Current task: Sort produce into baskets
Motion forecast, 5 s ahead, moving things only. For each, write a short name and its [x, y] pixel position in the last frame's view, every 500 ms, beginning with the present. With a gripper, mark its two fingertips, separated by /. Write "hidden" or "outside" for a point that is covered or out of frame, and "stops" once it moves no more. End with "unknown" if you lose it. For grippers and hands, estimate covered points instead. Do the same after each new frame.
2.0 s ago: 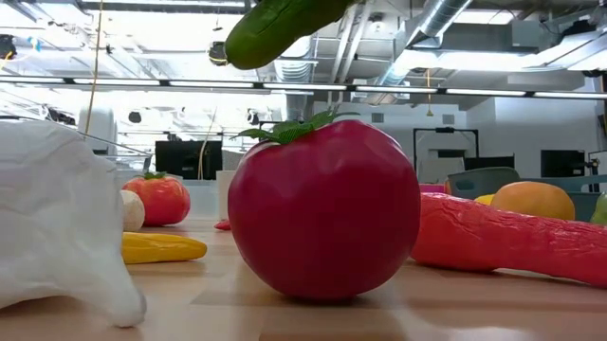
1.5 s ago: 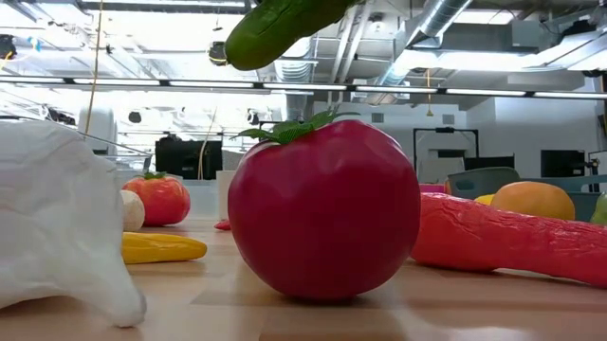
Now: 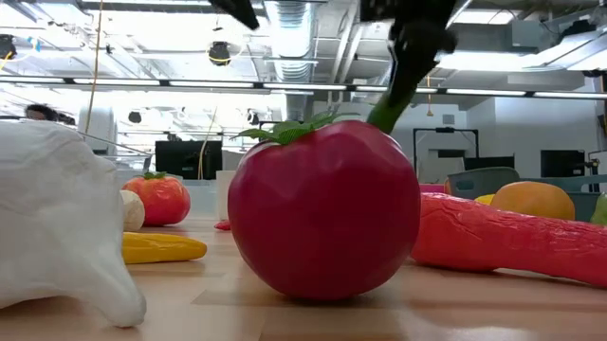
dark green cucumber: [387, 113] [397, 129] [408, 142] [419, 154] [432, 172] hidden hidden hidden hidden hidden hidden
robot's left gripper: [256, 26]/[244, 8] [201, 23]/[194, 6] [183, 61]/[177, 45] [184, 73]/[179, 58] [184, 73]/[179, 58] [189, 67]/[184, 51] stops
robot's right gripper: [392, 108]/[391, 103] [396, 130]/[398, 126] [398, 116]/[400, 110] [411, 124]/[415, 117] [420, 127]/[424, 119] [464, 108]/[457, 112] [582, 53]/[525, 76] outside/[569, 121] outside/[570, 166] outside/[596, 203] outside/[601, 210]

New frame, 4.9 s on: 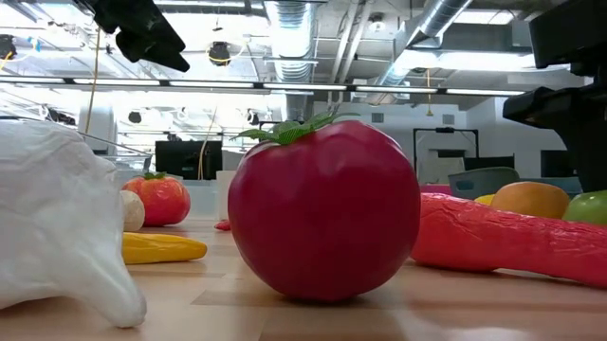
light green pepper: [590, 211] [592, 211] [527, 183] [463, 154] [415, 136] hidden hidden hidden hidden hidden hidden
robot's left gripper: [189, 68]/[184, 50] [189, 68]/[184, 50] [189, 68]/[184, 50] [189, 68]/[184, 50] [189, 68]/[184, 50] [189, 67]/[184, 51] [189, 68]/[184, 51] [190, 71]/[189, 54] [193, 72]/[190, 54] [195, 79]/[189, 56] [213, 46]/[211, 17]
robot's right gripper: outside/[599, 210] outside [588, 107]/[537, 122] [417, 97]/[403, 95] [408, 133]/[407, 129] [413, 141]/[415, 136] [410, 141]/[414, 135] [407, 141]/[413, 135] [407, 141]/[413, 135] [407, 141]/[413, 135] [407, 134]/[414, 130]

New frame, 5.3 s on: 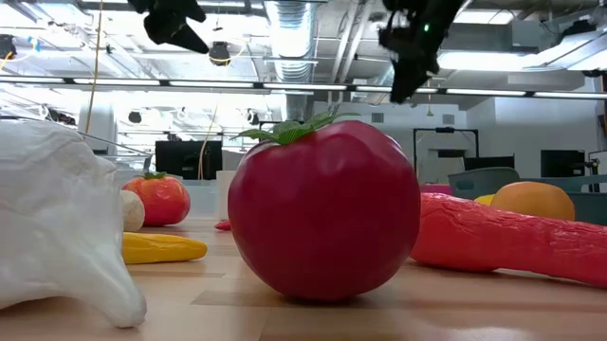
bright red tomato: [156, 200] [156, 200] [156, 200] [156, 200] [156, 200] [155, 200] [163, 191] [167, 130] [71, 53] hidden hidden
robot's left gripper: [208, 51]/[204, 23] [206, 52]/[183, 3] [205, 135]/[193, 121] [178, 175]/[161, 173] [174, 181]/[155, 181] [173, 196]/[155, 200] [170, 205]/[154, 210] [193, 141]/[183, 135] [75, 71]/[25, 33] outside outside
robot's right gripper: [389, 100]/[398, 101] [405, 94]/[414, 100] [386, 93]/[393, 103] [382, 102]/[385, 112] [369, 104]/[370, 115] [370, 94]/[369, 107] stops

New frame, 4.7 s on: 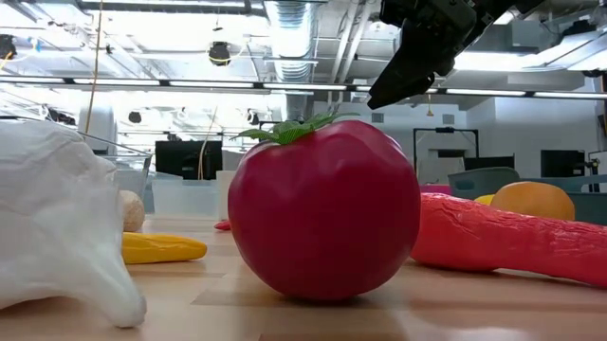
dark red tomato: [323, 208] [323, 208] [323, 208] [323, 208] [323, 208] [323, 208] [324, 208] [324, 205] [324, 203] [324, 202] [297, 136]
robot's left gripper: outside outside outside outside [171, 44]/outside [287, 29]/outside [346, 120]/[312, 43] [354, 175]/[307, 119] [350, 199]/[305, 186] [343, 199]/[303, 203] [321, 165]/[283, 151]
robot's right gripper: [371, 95]/[370, 107] [371, 95]/[370, 107] [371, 95]/[370, 108] [376, 94]/[373, 107] [435, 94]/[421, 108] stops

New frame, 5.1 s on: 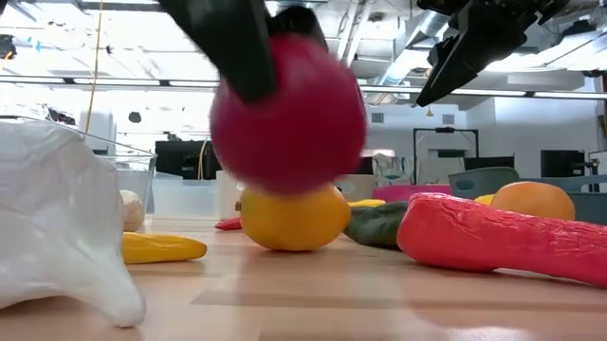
dark red tomato: [287, 115] [110, 11] hidden hidden hidden hidden hidden hidden hidden hidden hidden
robot's left gripper: [305, 133]/[259, 97] [136, 3]/outside outside outside outside outside outside outside outside outside [128, 53]/outside

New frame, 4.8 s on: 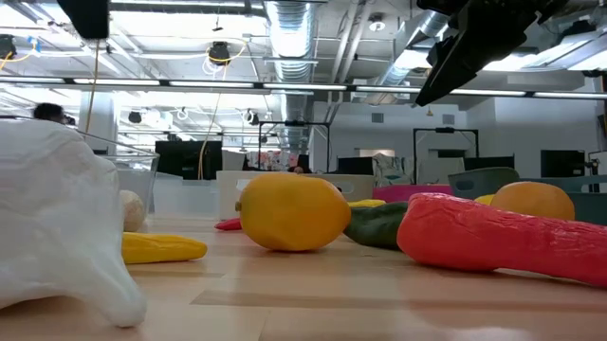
white garlic bulb: [59, 220] [59, 220] [59, 220] [56, 218] [53, 217] [84, 137] [233, 15] [224, 35] [204, 77] [166, 129] [141, 143]
robot's left gripper: [99, 40]/outside [113, 96]/[63, 6] [90, 172]/[40, 167] [69, 218]/[17, 256] [62, 233]/[25, 259] [126, 145]/[90, 139] [240, 27]/[236, 14] [229, 31]/[236, 28] [209, 78]/[218, 78] [152, 141]/[161, 144] [141, 144]/[150, 150]

